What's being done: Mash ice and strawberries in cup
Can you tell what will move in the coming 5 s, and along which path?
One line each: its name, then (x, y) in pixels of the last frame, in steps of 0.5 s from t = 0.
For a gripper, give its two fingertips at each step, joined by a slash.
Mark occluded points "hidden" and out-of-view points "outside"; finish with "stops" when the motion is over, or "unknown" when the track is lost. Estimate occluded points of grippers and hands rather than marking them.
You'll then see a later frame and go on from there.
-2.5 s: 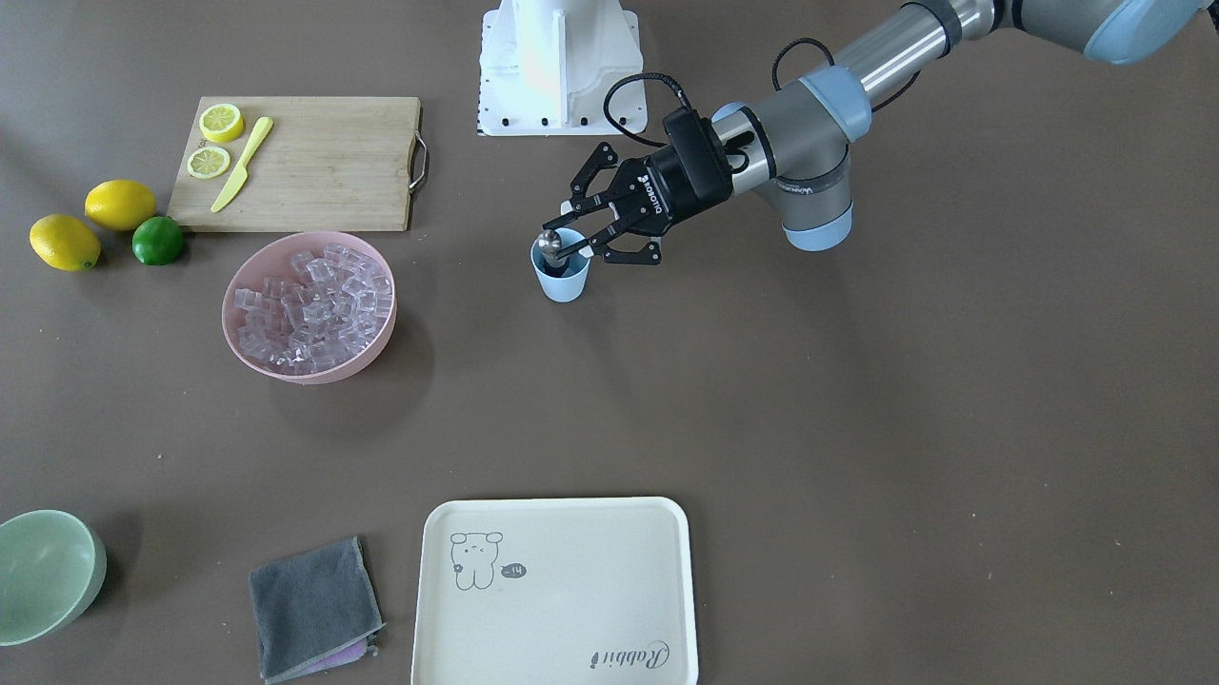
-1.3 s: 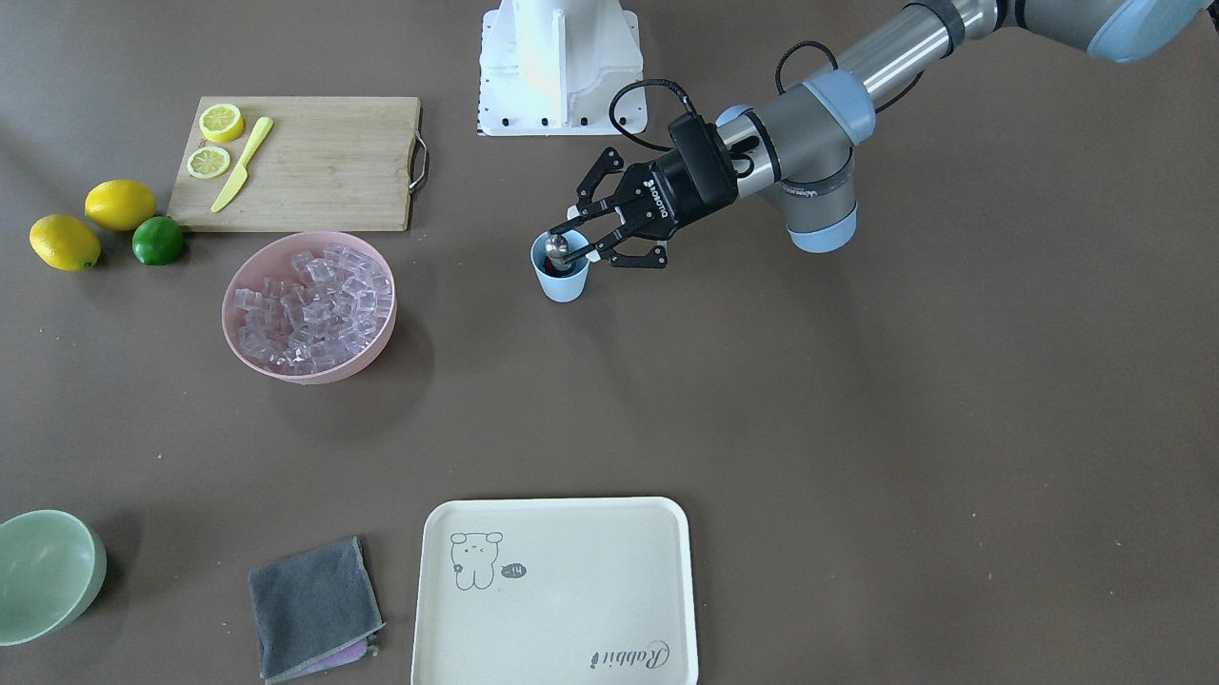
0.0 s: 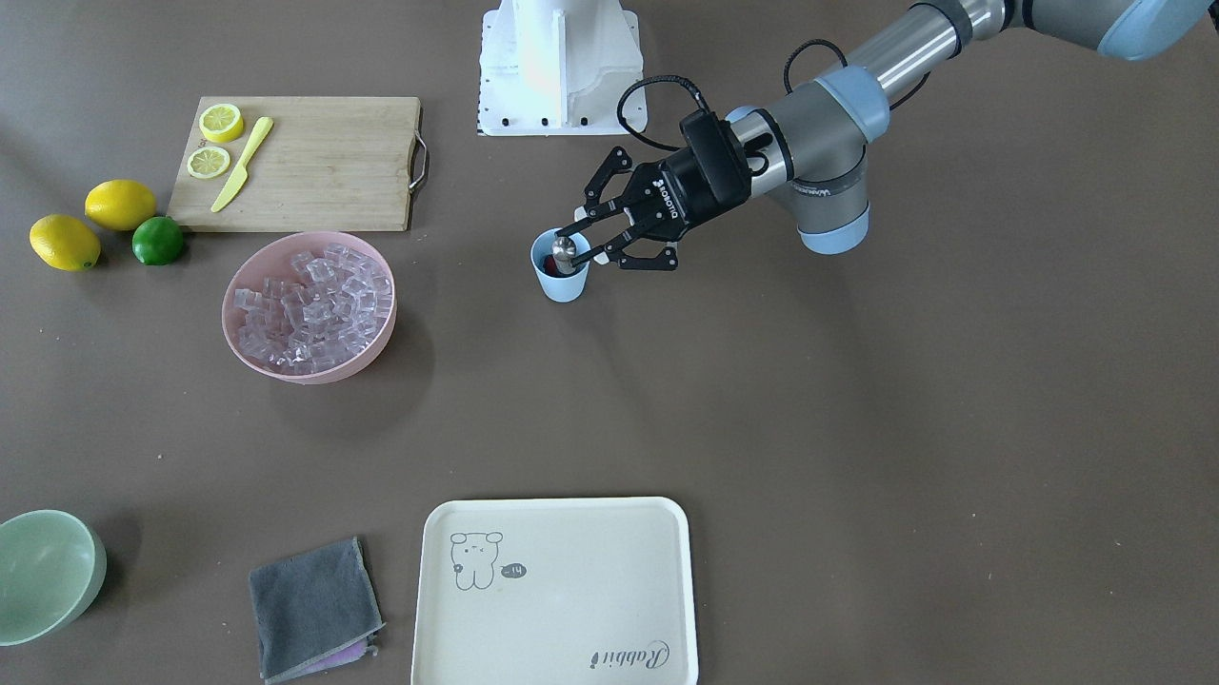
steel muddler with black tip: (564, 253) (559, 246) (553, 240) (580, 245) (691, 267) (892, 298) (1047, 317) (1123, 315) (1199, 312) (1211, 307) (1211, 301)
robot's left gripper: (565, 265)/(554, 242) (562, 266)/(551, 244) (550, 253)/(539, 231) (572, 251)/(560, 225) (694, 309)/(678, 280) (924, 355)/(905, 327) (1175, 391)/(1159, 373) outside outside outside outside

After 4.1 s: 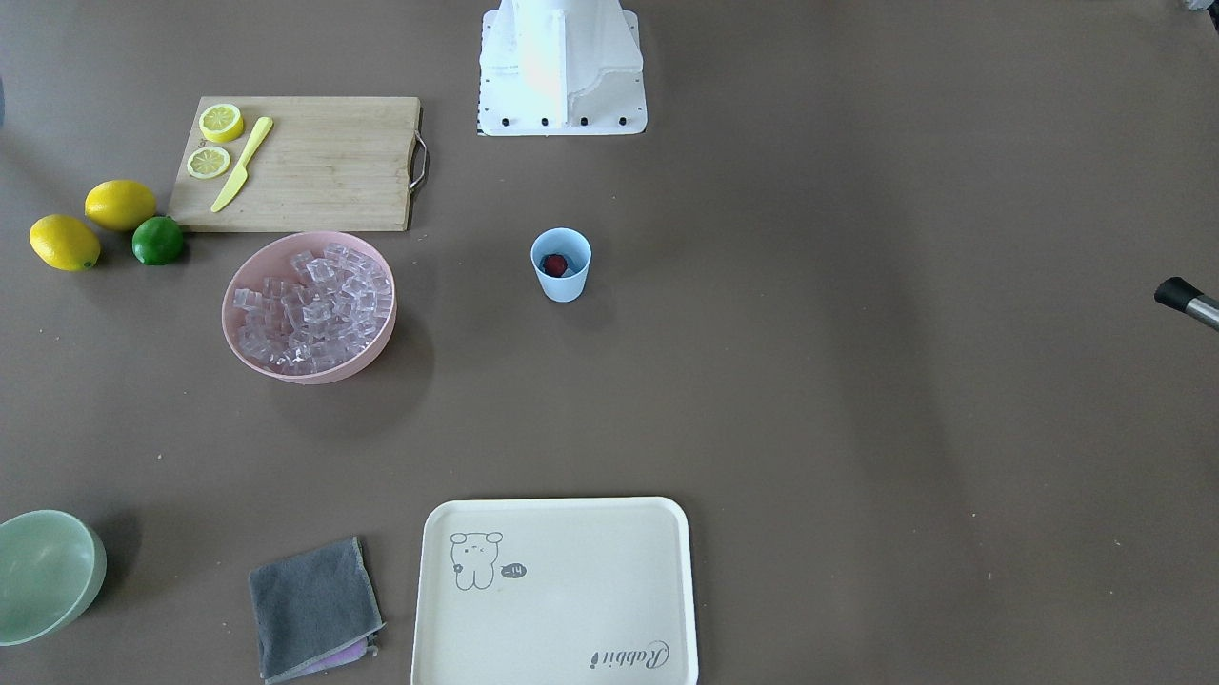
steel muddler with black tip: (1211, 312) (1211, 306) (1211, 300) (1213, 299) (1215, 304) (1214, 310) (1206, 318) (1194, 326) (1186, 330) stops
robot's left gripper: outside outside outside outside outside outside outside outside outside/(1210, 380) stops

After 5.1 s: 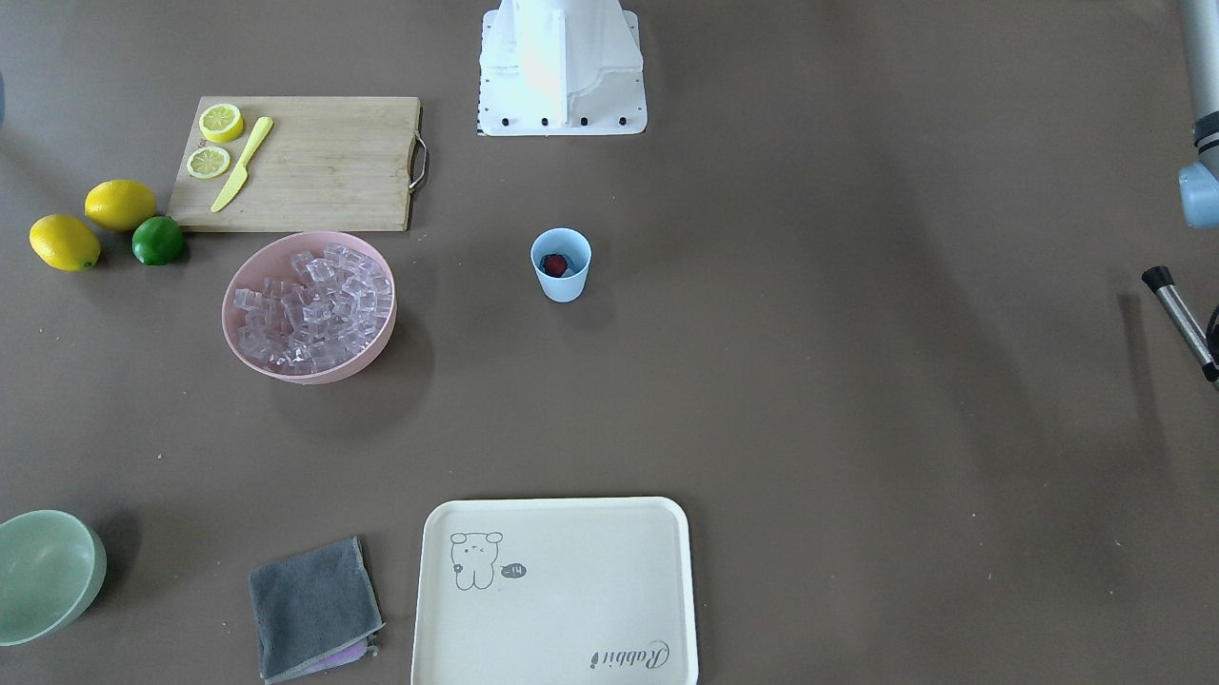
steel muddler with black tip: (1183, 325) (1172, 337) (1164, 344) stops
robot's left gripper: outside/(1209, 375) outside/(1209, 372) outside/(1205, 373) outside outside outside outside outside outside outside outside

